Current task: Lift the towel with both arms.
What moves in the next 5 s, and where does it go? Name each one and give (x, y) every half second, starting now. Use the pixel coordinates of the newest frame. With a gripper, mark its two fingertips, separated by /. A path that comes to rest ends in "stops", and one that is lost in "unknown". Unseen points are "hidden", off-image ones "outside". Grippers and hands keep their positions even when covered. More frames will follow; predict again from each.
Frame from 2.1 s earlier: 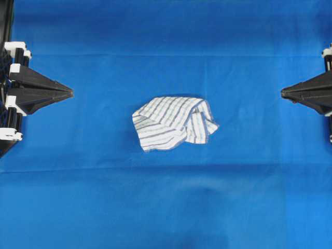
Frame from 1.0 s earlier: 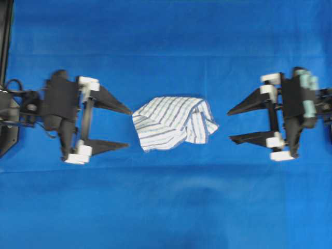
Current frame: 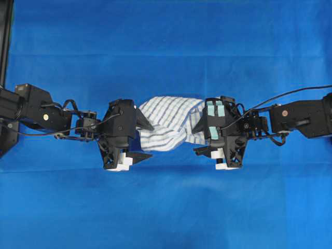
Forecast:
white towel with blue stripes: (174, 123) (174, 127) (173, 131) (174, 129) (176, 107) (174, 91) (180, 96) (190, 108) (200, 119) stops
robot's left gripper: (155, 127)/(152, 159) (158, 134)/(157, 151) (157, 140)/(157, 144) (161, 133)/(160, 137) (158, 105)/(158, 110) (144, 78)/(144, 84) (143, 53)/(142, 88) (139, 51)/(138, 102) (166, 96)/(163, 137) (176, 116)/(174, 149) (180, 120)/(178, 151)
robot's right gripper: (195, 156)/(194, 126) (194, 150)/(194, 123) (195, 139)/(195, 127) (199, 129)/(199, 115) (210, 103)/(210, 85) (211, 83)/(212, 63) (211, 83)/(211, 62) (212, 95)/(215, 47) (224, 135)/(224, 97) (217, 150)/(217, 119) (213, 154)/(213, 125)

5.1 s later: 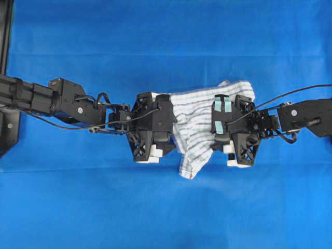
white towel with blue stripes: (200, 119) (199, 119) (190, 119) (177, 95) (164, 72) (165, 60) (178, 80) (181, 104) stops
robot's left gripper: (181, 120)/(179, 150) (179, 130)/(179, 132) (173, 115)/(173, 118) (152, 86)/(152, 90) (107, 49)/(107, 53) (100, 45)/(100, 49) (102, 19)/(100, 80) (128, 49)/(127, 100) (151, 95)/(147, 135) (156, 113)/(153, 146) (154, 117)/(153, 146)
robot's right gripper: (212, 152)/(212, 126) (211, 141)/(211, 130) (207, 129)/(207, 117) (205, 86)/(207, 71) (202, 38)/(206, 17) (201, 34)/(204, 14) (196, 54)/outside (207, 78)/(216, 30) (210, 114)/(215, 77) (201, 133)/(204, 101) (199, 139)/(201, 110)

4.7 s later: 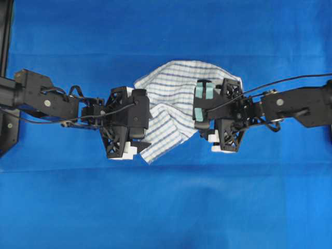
white towel with blue stripes: (181, 104) (181, 103) (181, 102) (177, 105) (177, 92) (179, 75) (176, 70) (180, 98) (184, 102) stops
robot's left gripper: (155, 115)/(153, 148) (154, 122)/(153, 140) (154, 128)/(154, 131) (152, 113)/(152, 116) (137, 90)/(137, 94) (131, 69)/(131, 73) (126, 59)/(126, 65) (122, 28)/(118, 90) (137, 53)/(134, 106) (167, 89)/(165, 130) (179, 115)/(178, 149)
robot's right gripper: (200, 137)/(202, 106) (199, 133)/(200, 111) (198, 123)/(199, 113) (195, 104)/(197, 92) (200, 78)/(203, 64) (220, 51)/(224, 33) (230, 42)/(234, 23) (226, 60)/(237, 4) (223, 78)/(233, 28) (232, 113)/(239, 76) (230, 134)/(234, 102)

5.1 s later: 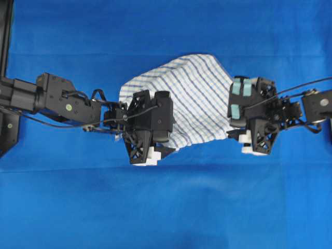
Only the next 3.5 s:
white towel with blue stripes: (185, 103) (185, 103) (183, 102) (180, 100) (177, 90) (173, 78) (169, 66) (166, 63)
robot's left gripper: (179, 120)/(177, 153) (175, 124)/(174, 156) (175, 137)/(175, 141) (173, 134)/(173, 137) (164, 120)/(164, 123) (147, 76)/(148, 80) (115, 35)/(115, 40) (114, 33)/(114, 38)
robot's right gripper: (228, 138)/(231, 106) (224, 146)/(226, 116) (223, 134)/(224, 124) (221, 133)/(222, 123) (220, 111)/(222, 99) (228, 79)/(231, 64) (246, 45)/(250, 27) (247, 42)/(251, 24)

